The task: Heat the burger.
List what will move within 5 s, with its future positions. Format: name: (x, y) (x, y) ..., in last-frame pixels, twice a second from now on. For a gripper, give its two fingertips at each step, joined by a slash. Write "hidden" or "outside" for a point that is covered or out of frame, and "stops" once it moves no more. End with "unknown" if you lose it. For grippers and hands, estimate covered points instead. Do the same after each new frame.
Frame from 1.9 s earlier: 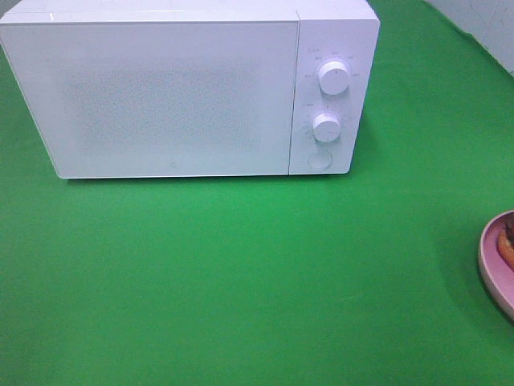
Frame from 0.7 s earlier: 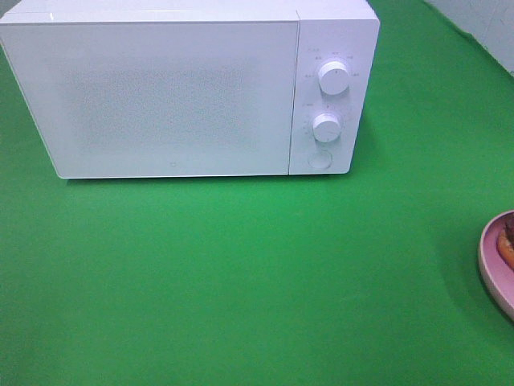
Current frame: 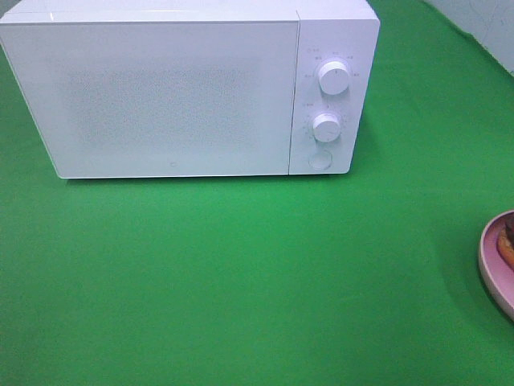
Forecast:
black robot gripper: outside outside outside outside (503, 138)/(509, 138) (436, 170)/(443, 170) (383, 172)/(390, 172) (372, 165)/(378, 165) (372, 163)/(377, 165) (372, 167)/(374, 172) (364, 172)/(365, 177)

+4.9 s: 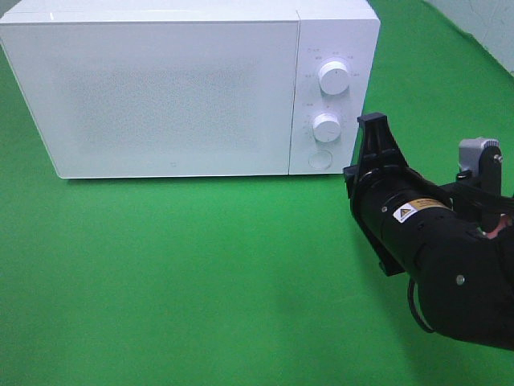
white microwave door: (159, 100) (159, 100) (159, 100) (159, 100) (159, 100) (159, 100) (146, 125) (110, 158) (75, 179) (66, 182) (66, 182)
black robot gripper: (367, 172)/(368, 177) (351, 174)/(351, 178) (337, 170)/(337, 175) (328, 161)/(328, 165) (321, 158)/(321, 162) (321, 158)/(321, 162) (320, 156)/(320, 160) (320, 156)/(320, 160) (322, 155)/(322, 159) (322, 162)/(323, 166) (311, 173)/(312, 177)

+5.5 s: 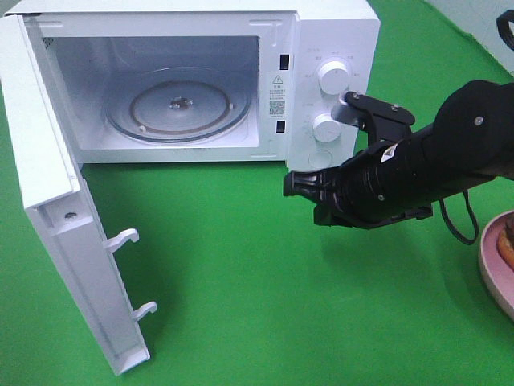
pink plate: (512, 269) (512, 269) (512, 269) (512, 269) (512, 269) (512, 269) (512, 269) (512, 268) (512, 264) (512, 257) hidden
black robot gripper: (287, 183)/(288, 187) (381, 232)/(385, 233) (474, 245)/(483, 247) (488, 254)/(494, 258) (503, 262)/(505, 269) (512, 272)/(512, 283) (512, 286)/(512, 310) (512, 285)/(512, 302) (512, 280)/(512, 291) (512, 268)/(512, 274) (512, 261)/(512, 267)

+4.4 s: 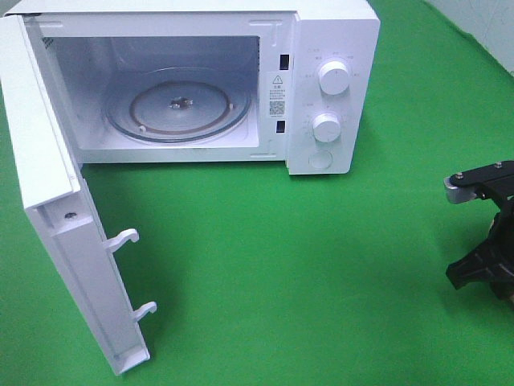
pink plate: (512, 257) hidden hidden hidden (512, 241) (476, 241) (438, 238) (398, 223) (359, 208) (322, 198) (310, 208)
burger: hidden hidden hidden hidden (500, 198) (453, 202) (408, 204) (365, 195) (323, 186) (285, 182) (273, 195)
black robot gripper: (512, 269)/(512, 276) (512, 262)/(512, 269) (512, 255)/(512, 261) (508, 257)/(510, 263) (500, 261)/(504, 268) (472, 266)/(476, 273) (444, 267)/(448, 274) (417, 255)/(421, 262) (390, 242)/(394, 249) (368, 230)/(371, 237) (368, 231)/(372, 238)

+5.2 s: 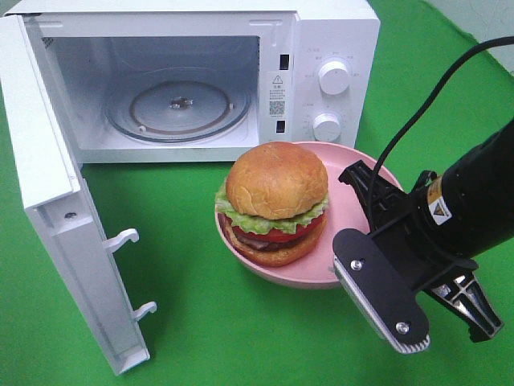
pink plate: (309, 215) (302, 204) (272, 189) (242, 173) (213, 153) (192, 137) (180, 124) (170, 113) (179, 106) (187, 103) (188, 104)
burger: (273, 203) (267, 195) (238, 180) (210, 162) (184, 141) (165, 123) (157, 109) (148, 96) (156, 87) (163, 82) (164, 83)
black robot gripper: (373, 235)/(377, 242) (366, 224)/(370, 232) (329, 208)/(333, 215) (292, 190)/(296, 197) (258, 171)/(261, 178) (231, 154)/(233, 160) (211, 141)/(213, 148) (194, 130)/(195, 137) (195, 124)/(197, 130) (199, 120)/(201, 128) (200, 118)/(202, 131)

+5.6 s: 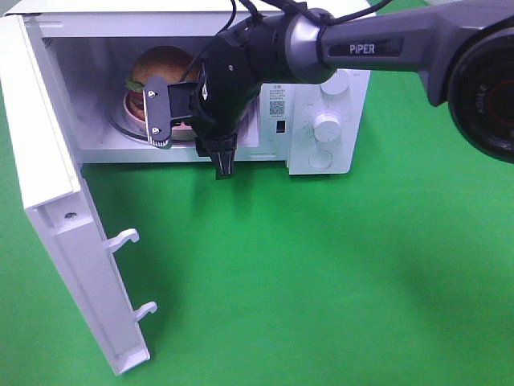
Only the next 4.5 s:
black robot gripper: (200, 115)/(202, 135) (213, 108)/(217, 149) (227, 101)/(231, 163) (247, 100)/(250, 179) (295, 125)/(290, 201) (342, 151)/(330, 223) outside outside outside outside

